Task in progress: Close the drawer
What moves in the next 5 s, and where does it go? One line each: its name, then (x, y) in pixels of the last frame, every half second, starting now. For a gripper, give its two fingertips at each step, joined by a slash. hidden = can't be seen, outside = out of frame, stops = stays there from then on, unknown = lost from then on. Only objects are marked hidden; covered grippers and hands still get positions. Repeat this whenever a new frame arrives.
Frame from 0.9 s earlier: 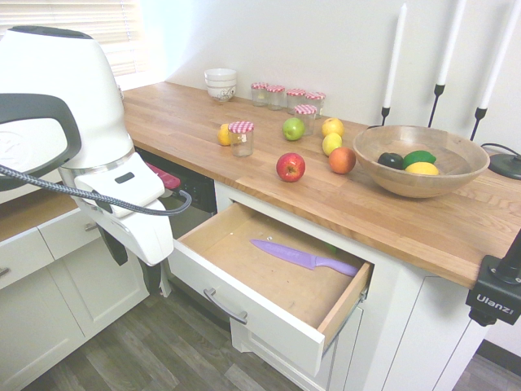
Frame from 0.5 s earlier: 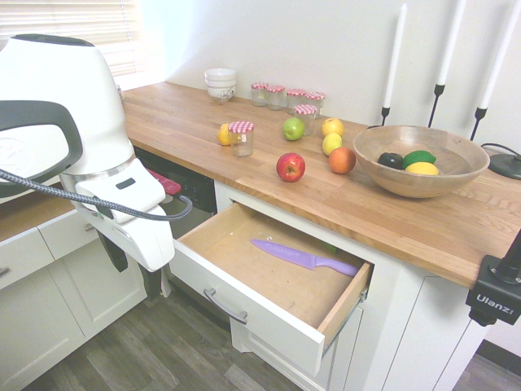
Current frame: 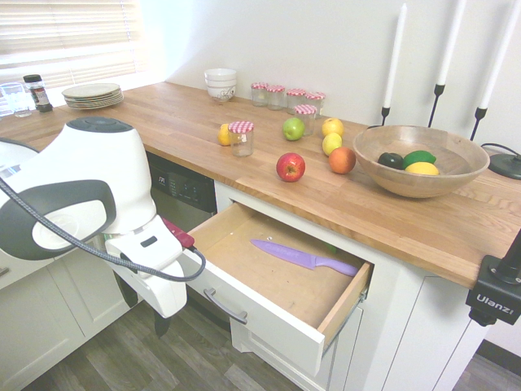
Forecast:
white wooden drawer: (269, 282) (269, 282) (269, 282) (269, 282) (269, 282) (269, 282) (274, 278) (280, 270) (285, 265) (290, 260) (292, 257)
gripper: (163, 331)/(137, 305) (188, 346)/(162, 322) (205, 333)/(180, 312) (208, 327)/(191, 313) (209, 320)/(202, 314) (221, 304)/(221, 304) (232, 294)/(232, 294) (249, 281)/(249, 281) (260, 267)/(260, 267) (269, 256)/(269, 256) (272, 241)/(272, 241)

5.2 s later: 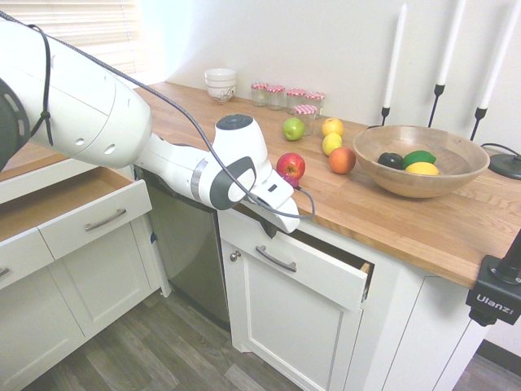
gripper: (272, 234)/(272, 234) (267, 242)/(267, 242) (254, 260)/(254, 260) (251, 277)/(251, 277) (261, 281)/(261, 281) (271, 264)/(271, 264) (277, 257)/(277, 257) (289, 233)/(289, 233) (258, 249)/(258, 249) (224, 237)/(224, 237) (179, 251)/(179, 251)

